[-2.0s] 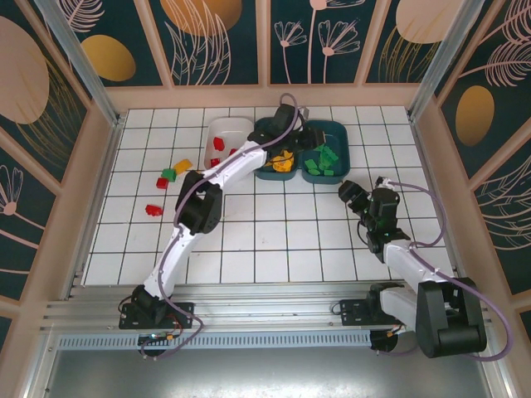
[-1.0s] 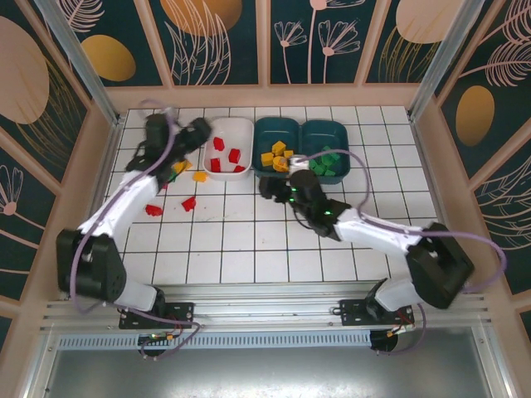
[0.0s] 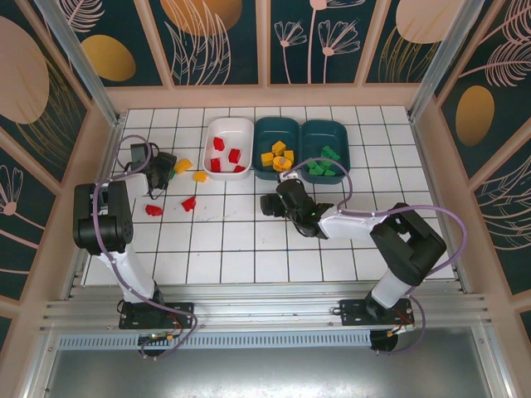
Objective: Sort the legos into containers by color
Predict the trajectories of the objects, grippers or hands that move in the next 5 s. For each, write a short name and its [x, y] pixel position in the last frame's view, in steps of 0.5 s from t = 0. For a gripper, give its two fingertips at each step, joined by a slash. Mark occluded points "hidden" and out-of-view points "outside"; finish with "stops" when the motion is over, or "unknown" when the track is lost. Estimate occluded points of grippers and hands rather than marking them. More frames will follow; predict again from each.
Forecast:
green lego brick: [169, 174] hidden hidden hidden hidden [310, 142] hidden [333, 170] stops
robot's left gripper: [166, 177]/[172, 161] [165, 175]/[172, 161] [164, 173]/[169, 165] [163, 176]/[168, 168] [184, 165]/[191, 158] [297, 142]/[304, 140] [320, 158]/[329, 156] [304, 156]/[319, 154] [154, 190]/[166, 169] [139, 213]/[151, 187] [145, 213]/[155, 188]
robot's right gripper: [267, 199]/[289, 195] [267, 199]/[289, 195] [267, 199]/[290, 195] [269, 196]/[291, 193] [286, 183]/[308, 184] [343, 173]/[363, 184] [344, 173]/[363, 184] [323, 176]/[344, 184] [214, 197]/[240, 187] [181, 209]/[204, 196] [184, 206]/[199, 196]

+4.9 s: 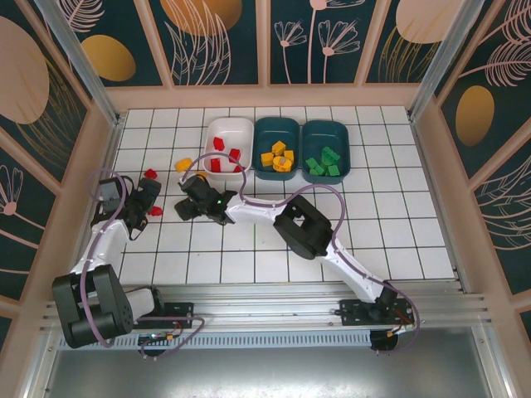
long red lego brick: [154, 210] [154, 210] [154, 210] [154, 210] [154, 210] [154, 210] [152, 216] [149, 209] hidden [149, 205] [157, 198]
robot's left gripper: [145, 213]/[155, 188] [146, 213]/[156, 187] [148, 216]/[158, 191] [154, 219]/[162, 195] [156, 222]/[164, 199] [156, 222]/[161, 205] [157, 223]/[159, 212] [154, 205]/[155, 199] [150, 210]/[154, 192] [148, 212]/[150, 201] [148, 206]/[149, 199]
robot's right gripper: [182, 207]/[200, 196] [187, 204]/[197, 198] [198, 174]/[209, 168] [219, 150]/[232, 147] [224, 160]/[242, 154] [237, 172]/[256, 167] [249, 175]/[268, 170] [252, 174]/[271, 169] [253, 174]/[272, 170] [260, 176]/[279, 172] [261, 173]/[280, 169]

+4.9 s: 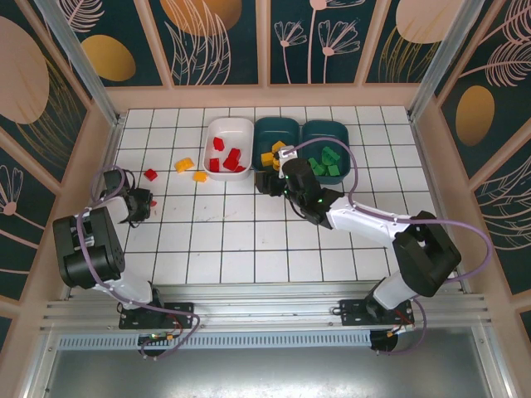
small red lego brick: [150, 174] hidden hidden hidden [151, 175] [151, 175] [153, 178] [205, 141] [225, 149] stops
long red lego brick: [149, 203] [187, 176] [224, 148] stops
robot's left gripper: [148, 207]/[149, 200] [191, 148]/[194, 144] [215, 150]/[225, 142] [159, 158]/[174, 139] [141, 181]/[153, 164] [143, 179]/[150, 170] [146, 179]/[151, 173] [197, 140]/[203, 136] [219, 142]/[229, 137] [188, 145]/[207, 134] [172, 148]/[189, 137]
robot's right gripper: [260, 173]/[279, 170] [263, 171]/[282, 168] [269, 171]/[289, 168] [274, 181]/[294, 178] [278, 193]/[297, 189] stops

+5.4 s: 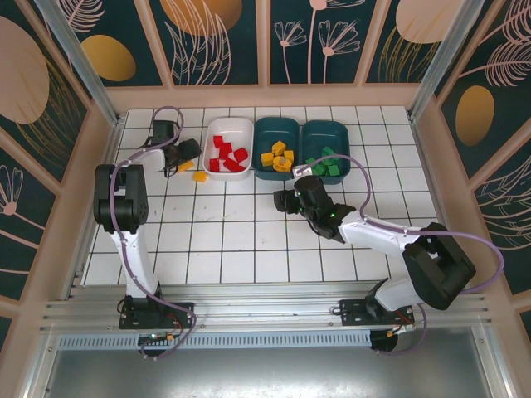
long yellow lego brick: [184, 165] [185, 176] [181, 181] hidden hidden hidden hidden hidden [273, 151] stops
robot's left gripper: [178, 159]/[195, 151] [176, 173]/[189, 166] [170, 183]/[182, 175] [165, 186]/[183, 177] [170, 186]/[186, 180] [174, 179]/[186, 175] [173, 178]/[181, 175] [232, 146]/[239, 144] [267, 152]/[284, 151] [180, 157]/[200, 142] [188, 179]/[200, 163]
robot's right gripper: [279, 193]/[299, 189] [279, 193]/[298, 189] [278, 193]/[298, 189] [278, 194]/[298, 190] [277, 195]/[297, 191] [277, 196]/[297, 191] [277, 196]/[297, 191] [314, 181]/[335, 184] [317, 181]/[337, 186] [299, 188]/[320, 189] [299, 188]/[321, 188]

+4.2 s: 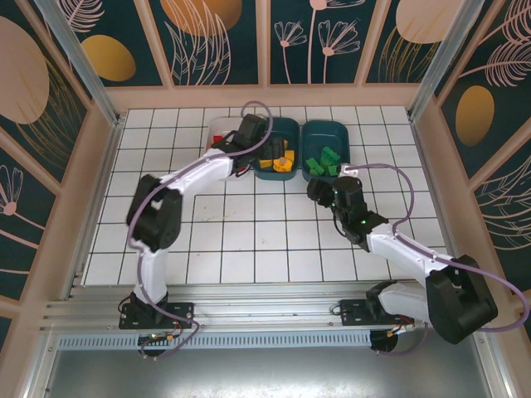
small yellow lego brick: hidden hidden hidden [201, 175] [201, 175] [202, 174] [198, 174] [205, 157] [260, 138] [263, 145] [265, 151]
robot's left gripper: [251, 146]/[277, 145] [173, 179]/[187, 161] [191, 176]/[200, 162] [193, 179]/[200, 166] [194, 179]/[201, 168] [196, 177]/[200, 171] [191, 178]/[196, 170] [187, 160]/[193, 152] [259, 138]/[265, 133] [260, 130]/[282, 117] [171, 152]/[199, 142]
robot's right gripper: [314, 181]/[335, 186] [299, 188]/[320, 189] [300, 188]/[321, 188] [300, 187]/[322, 188] [300, 188]/[322, 188] [300, 187]/[321, 188] [300, 187]/[321, 188] [299, 188]/[321, 188] [300, 187]/[322, 188] [309, 178]/[335, 181] [300, 149]/[331, 147]

